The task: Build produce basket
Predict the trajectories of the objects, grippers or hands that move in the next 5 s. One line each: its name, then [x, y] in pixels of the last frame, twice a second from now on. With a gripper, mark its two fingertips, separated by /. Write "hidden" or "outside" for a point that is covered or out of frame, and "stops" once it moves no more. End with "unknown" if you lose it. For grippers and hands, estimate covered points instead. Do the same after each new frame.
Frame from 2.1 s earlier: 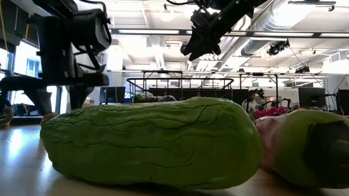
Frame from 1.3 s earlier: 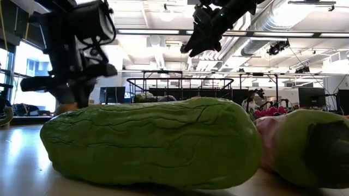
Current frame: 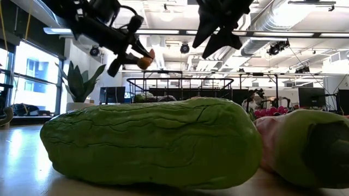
orange sweet potato: [146, 60] [159, 68] [169, 88] [173, 96] stops
carrot with green leaves: hidden hidden hidden hidden hidden hidden hidden hidden [329, 120] [303, 103] [261, 55]
robot's left gripper: [149, 64]/[152, 60] [158, 71]/[162, 66] [158, 69]/[164, 63] [160, 56]/[166, 51] [162, 53]/[167, 48] [160, 55]/[166, 49] [160, 52]/[166, 46] [142, 39]/[148, 32] [135, 29]/[140, 22] [134, 29]/[139, 24] [131, 33]/[135, 28]
robot's right gripper: [194, 49]/[202, 58] [216, 47]/[225, 58] [255, 58]/[263, 64] [301, 65]/[299, 66] [321, 80]/[314, 79] [328, 89]/[318, 94] [331, 113]/[320, 114] [338, 133]/[327, 132] [329, 134]/[326, 133] [301, 114]/[301, 115] [253, 59]/[254, 65]

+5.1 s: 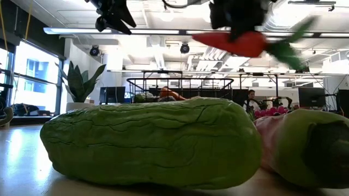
carrot with green leaves: [252, 45] [219, 51] [187, 58] [154, 64] [152, 76] [149, 85] stops
robot's left gripper: [130, 33]/[135, 28] [121, 41]/[126, 36] [121, 41]/[126, 36] [117, 43]/[122, 38] [115, 44]/[120, 40] [112, 46]/[117, 41] [103, 47]/[108, 38] [75, 45]/[76, 30] [25, 46]/[12, 25] outside outside
robot's right gripper: [232, 47]/[233, 53] [176, 30]/[178, 35] [172, 28]/[174, 32] [156, 54]/[158, 58] [152, 64]/[157, 71] [153, 62]/[159, 73] [156, 37]/[161, 49] [166, 26]/[171, 39] [171, 28]/[175, 40] stops

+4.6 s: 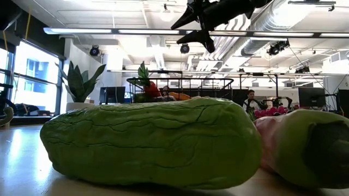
thick red pepper: hidden hidden hidden hidden hidden hidden [121, 53] [134, 54] [145, 63] [148, 75] [142, 85]
robot's left gripper: outside outside outside outside outside [71, 90]/[74, 89] [124, 64]/[127, 61] [149, 49]/[151, 46] [151, 55]/[152, 53] [154, 70]/[156, 68] [150, 73]/[155, 68]
robot's right gripper: [171, 29]/[176, 42] [172, 30]/[176, 42] [171, 28]/[176, 41] [171, 22]/[174, 36] [170, 9]/[172, 26] [181, 25]/[185, 41] [193, 33]/[201, 50] [198, 35]/[210, 51] [199, 33]/[213, 49] [199, 34]/[213, 49] [199, 31]/[214, 46]

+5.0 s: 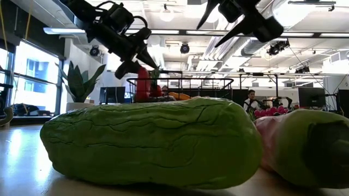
pink and green vegetable: [306, 148] [306, 148] [306, 148] [309, 147] [311, 146] [313, 144] [238, 113] [173, 73] [152, 53] [160, 63] [162, 77]
robot's left gripper: [150, 73]/[155, 68] [148, 60]/[153, 55] [137, 49]/[141, 44] [118, 52]/[123, 48] [114, 55]/[119, 51] [115, 55]/[119, 51] [115, 55]/[119, 50] [110, 56]/[113, 51] stops
robot's right gripper: [199, 31]/[214, 46] [215, 30]/[238, 48] [248, 45]/[289, 61] [258, 78]/[313, 97] [258, 129]/[314, 149] [260, 147]/[298, 159] [209, 116]/[221, 123] [164, 70]/[170, 76] [147, 42]/[150, 49] [158, 53]/[160, 57] [158, 68]/[160, 73]

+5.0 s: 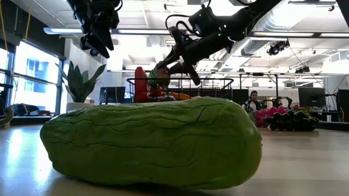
pink and green vegetable: [162, 77] [159, 85] stops
robot's left gripper: [108, 57]/[113, 51] [103, 58]/[110, 50] [86, 57]/[91, 47] [54, 57]/[55, 45] [14, 43]/outside outside outside outside outside outside outside
robot's right gripper: [158, 68]/[160, 73] [157, 66]/[163, 77] [162, 59]/[166, 72] [168, 43]/[170, 56] [165, 33]/[167, 47] [161, 12]/[163, 29] outside/[160, 16] outside/[159, 13] outside/[159, 13] outside/[159, 12] outside/[165, 2]

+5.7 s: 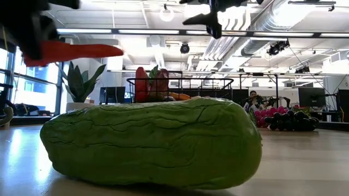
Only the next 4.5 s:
carrot with green leaves: [155, 87] [155, 87] [155, 87] [154, 89] [153, 93] stops
thick red pepper: [141, 85] [141, 85] [141, 85] [141, 87] [139, 93] stops
pink and green vegetable: [159, 85] [159, 85] [159, 85] [161, 90] [164, 96] stops
long red chili pepper: [70, 52] [107, 51] [140, 51] [153, 69] [152, 82] stops
robot's left gripper: [61, 75]/[59, 72] [118, 65]/[121, 62] [148, 58]/[153, 54] [152, 74]/[157, 70] [152, 86]/[158, 82] [152, 87]/[161, 80] [162, 72]/[170, 63] [169, 53]/[174, 44] [151, 58]/[156, 57] [145, 60]/[151, 59]
robot's right gripper: [180, 4]/[182, 22] [184, 20]/[188, 35] [187, 29]/[192, 42] [196, 42]/[201, 54] [196, 43]/[202, 54] [196, 45]/[205, 56] [201, 51]/[211, 61] [207, 54]/[219, 62] [226, 68]/[238, 72] [238, 76]/[248, 78]

